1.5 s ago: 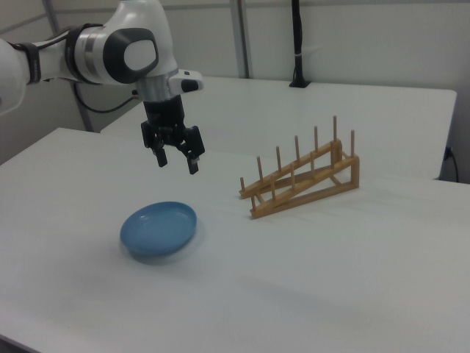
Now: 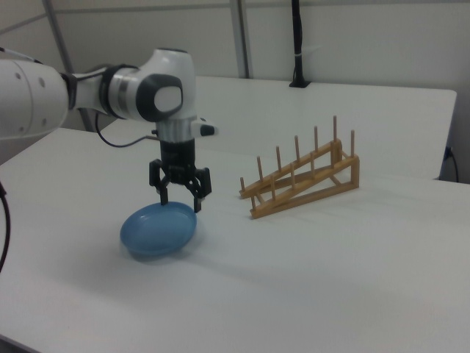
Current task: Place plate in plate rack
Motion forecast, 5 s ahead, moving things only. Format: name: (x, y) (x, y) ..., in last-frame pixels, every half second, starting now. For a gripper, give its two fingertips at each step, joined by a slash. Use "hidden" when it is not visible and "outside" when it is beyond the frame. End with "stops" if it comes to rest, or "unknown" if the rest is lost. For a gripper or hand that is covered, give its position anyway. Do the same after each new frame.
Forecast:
blue plate: (159, 229) (159, 229) (159, 229) (159, 229) (157, 227) (157, 222) (181, 187) (205, 153) (237, 133) (270, 116) (304, 99)
gripper: (197, 211)/(167, 204) (202, 229)/(181, 224) (205, 232)/(187, 228) (197, 233)/(188, 231) (195, 233)/(190, 232) (191, 228)/(189, 228) (194, 182)/(192, 182) (227, 140)/(226, 141) (274, 99)/(272, 99) (314, 92)/(313, 93) (330, 83)/(329, 83)

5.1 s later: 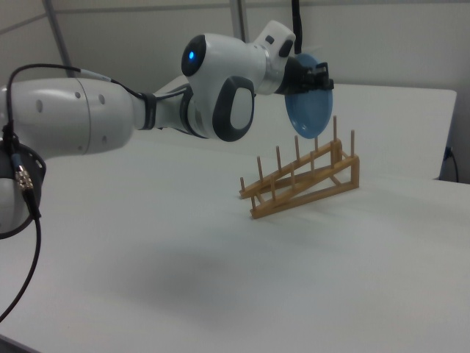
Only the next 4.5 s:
blue plate: (308, 96) (313, 103) (318, 111) (319, 120) (318, 130) (317, 137) stops
gripper: (331, 84)/(330, 85) (336, 89)/(334, 90) (340, 96)/(339, 97) (339, 112)/(337, 112) (340, 121)/(332, 124) (338, 111)/(310, 119) (287, 103)/(260, 99) (210, 154)/(188, 143) (163, 182)/(138, 175) (164, 175)/(138, 167)

